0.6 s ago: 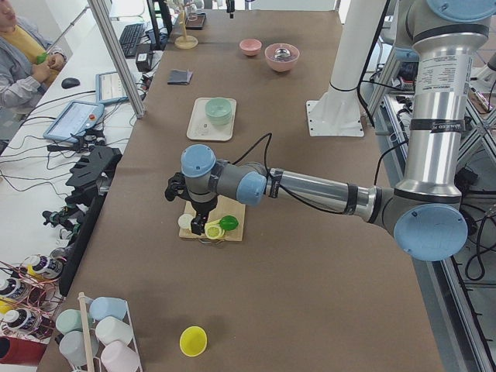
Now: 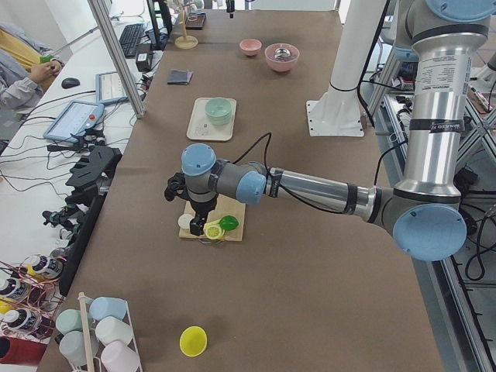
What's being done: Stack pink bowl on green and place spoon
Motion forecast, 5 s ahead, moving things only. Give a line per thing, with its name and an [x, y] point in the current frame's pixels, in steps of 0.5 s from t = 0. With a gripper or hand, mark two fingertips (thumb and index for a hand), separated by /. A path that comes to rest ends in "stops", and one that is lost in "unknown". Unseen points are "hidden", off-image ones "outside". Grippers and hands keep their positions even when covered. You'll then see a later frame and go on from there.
small pink bowl: [250, 47] [250, 47] [250, 47] [250, 47] [250, 47] [250, 47] [250, 47] [247, 48] [232, 51] [219, 60] [215, 87]
left gripper: [196, 236]/[200, 232] [197, 237]/[201, 233] [197, 239]/[201, 235] [197, 239]/[201, 235] [197, 238]/[201, 234] [197, 237]/[201, 233] [197, 236]/[201, 232] [197, 233]/[201, 229] [199, 220]/[202, 216] [201, 207]/[203, 203] [203, 194]/[205, 190]
right gripper: [231, 19]/[233, 17] [231, 18]/[232, 16] [230, 17]/[232, 16] [231, 19]/[233, 17] [235, 23]/[236, 21] [243, 33]/[245, 31] [249, 41]/[251, 38] [246, 45]/[247, 43] [232, 48]/[233, 46] [221, 57]/[222, 54] [220, 82]/[221, 80]
hand on the left: [49, 63]/[55, 68] [50, 67]/[55, 72] [51, 71]/[56, 75] [52, 74]/[56, 77] outside outside outside outside outside outside outside

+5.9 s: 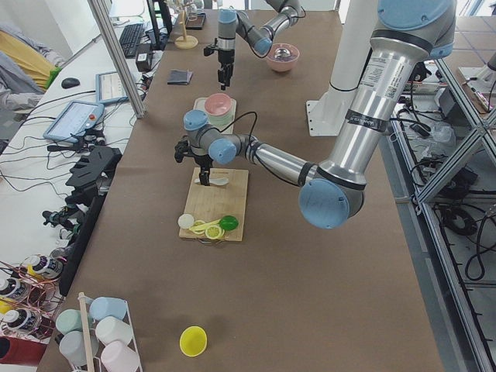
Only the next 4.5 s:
white spoon: [213, 181] [213, 177] [214, 174] [214, 163] [214, 124] [214, 104] hidden hidden hidden [212, 109]
left gripper: [205, 186]/[205, 182] [204, 182]/[205, 179] [204, 178]/[205, 175] [204, 167]/[205, 165] [204, 129]/[205, 126] [205, 115]/[206, 112] [207, 128]/[208, 125] [198, 162]/[199, 158] [185, 200]/[188, 197] [172, 238]/[176, 235]
right gripper: [223, 90]/[228, 86] [222, 81]/[227, 77] [220, 71]/[226, 67] [219, 61]/[225, 57] [220, 45]/[225, 42] [222, 36]/[225, 33] [224, 34]/[226, 31] [225, 31]/[227, 28] [227, 27]/[229, 25] [229, 24]/[230, 21]

